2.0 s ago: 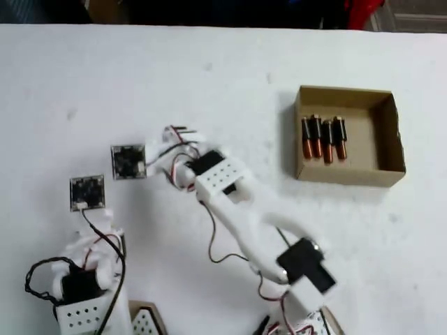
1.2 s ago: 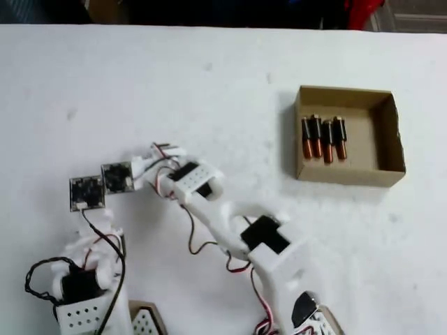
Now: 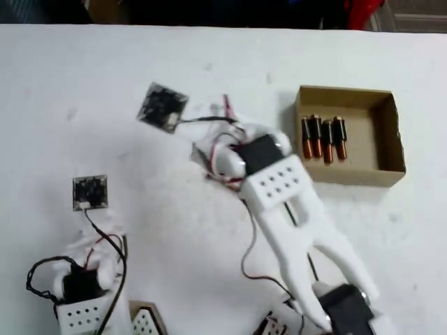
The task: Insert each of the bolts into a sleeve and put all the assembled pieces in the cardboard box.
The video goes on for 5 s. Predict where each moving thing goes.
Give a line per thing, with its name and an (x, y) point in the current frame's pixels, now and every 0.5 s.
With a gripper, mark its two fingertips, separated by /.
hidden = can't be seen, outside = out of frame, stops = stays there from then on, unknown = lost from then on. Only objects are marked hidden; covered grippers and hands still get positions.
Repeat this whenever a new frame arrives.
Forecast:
right gripper: (201, 154)/(205, 144) (235, 160)/(244, 151) (255, 212)/(264, 204) (262, 199)/(270, 192) (268, 186)/(277, 180) (265, 186)/(274, 180) (264, 187)/(273, 181) (264, 184)/(273, 178) (265, 180)/(273, 175) (265, 177)/(274, 171) (273, 170)/(283, 164)

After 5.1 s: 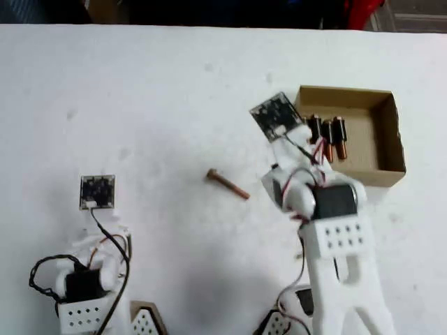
left gripper: (107, 230)/(112, 230) (107, 230)/(112, 230) (108, 228)/(114, 228) (109, 219)/(114, 219) (117, 206)/(124, 206) (142, 197)/(154, 199) (184, 176)/(203, 179) (200, 171)/(223, 169) (206, 178)/(226, 169) (211, 179)/(229, 171) (212, 177)/(226, 172)
right gripper: (275, 168)/(285, 163) (275, 197)/(285, 191) (273, 203)/(282, 198) (270, 206)/(280, 201) (271, 205)/(280, 200) (277, 200)/(286, 196) stops

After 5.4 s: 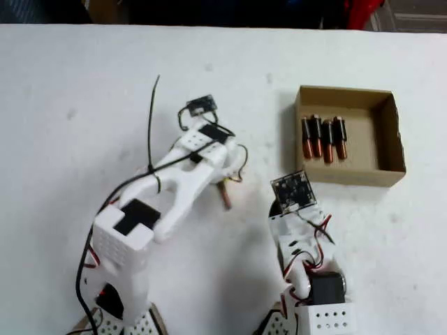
copper-colored bolt: (221, 187) (211, 185) (198, 189) (182, 185) (168, 177) (156, 166) (162, 141) (172, 125) (183, 123) (190, 130) (196, 137)
black sleeve: hidden hidden hidden (255, 198) (241, 197) (219, 197) (215, 187) (211, 176) stops
left gripper: (214, 176)/(223, 173) (206, 173)/(216, 174) (198, 174)/(207, 177) (182, 169)/(192, 173) (166, 167)/(178, 171) (150, 167)/(164, 172) (156, 143)/(173, 144) (165, 127)/(183, 127) (175, 126)/(196, 125) (183, 132)/(203, 131) (189, 140)/(209, 139)
right gripper: (277, 198)/(287, 195) (277, 198)/(287, 195) (272, 198)/(281, 194) (255, 194)/(265, 189) (233, 192)/(244, 185) (208, 192)/(221, 184) (205, 183)/(219, 174) (201, 172)/(216, 163) (200, 170)/(216, 160) stops

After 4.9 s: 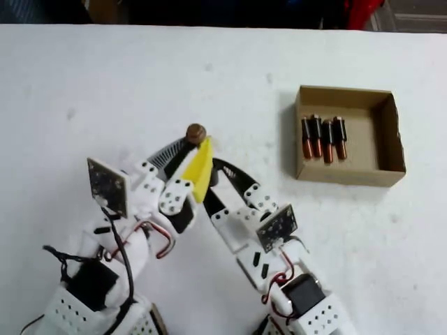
copper-colored bolt: (196, 135) (198, 146) (201, 157) (204, 164) (207, 171) (208, 174) (211, 173) stops
left gripper: (189, 137)/(209, 137) (191, 148)/(210, 148) (193, 158)/(211, 159) (195, 162)/(223, 168) (194, 156)/(226, 164) (161, 136)/(188, 141) (109, 130)/(121, 132) (85, 148)/(89, 150) (74, 158)/(78, 160) (96, 172)/(101, 172) (112, 191)/(117, 192)

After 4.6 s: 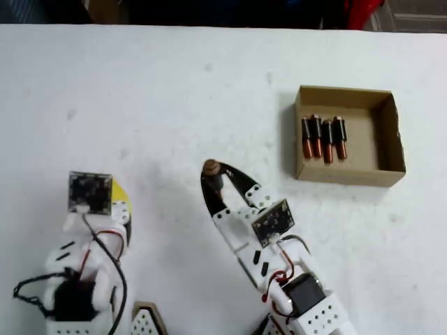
copper-colored bolt: (213, 174) (213, 174) (214, 179) (245, 182) (295, 183) hidden hidden hidden hidden hidden hidden
left gripper: (102, 175)/(108, 175) (114, 195)/(120, 196) (121, 215)/(126, 216) (122, 223)/(128, 225) stops
right gripper: (203, 172)/(219, 163) (203, 173)/(219, 163) (203, 176)/(219, 167) (234, 179)/(249, 171) (284, 179)/(299, 173) (310, 164)/(324, 160) (331, 146)/(343, 144) (351, 128)/(362, 127) (347, 133)/(358, 131) (346, 133)/(360, 131) (346, 131)/(362, 128)

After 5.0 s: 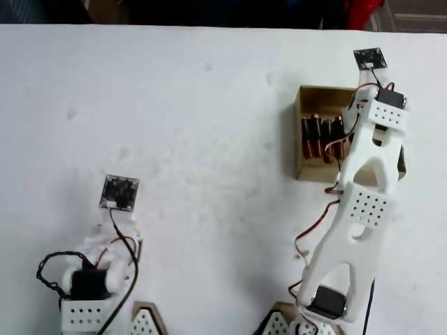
right gripper: (346, 131)/(362, 128) (339, 107)/(355, 104) (333, 83)/(349, 81) (288, 92)/(305, 87) (298, 150)/(315, 146) (303, 189)/(315, 187) (310, 214)/(318, 214) (321, 217)/(329, 217) (331, 221)/(339, 221) (329, 211)/(337, 211) (312, 188)/(320, 187)

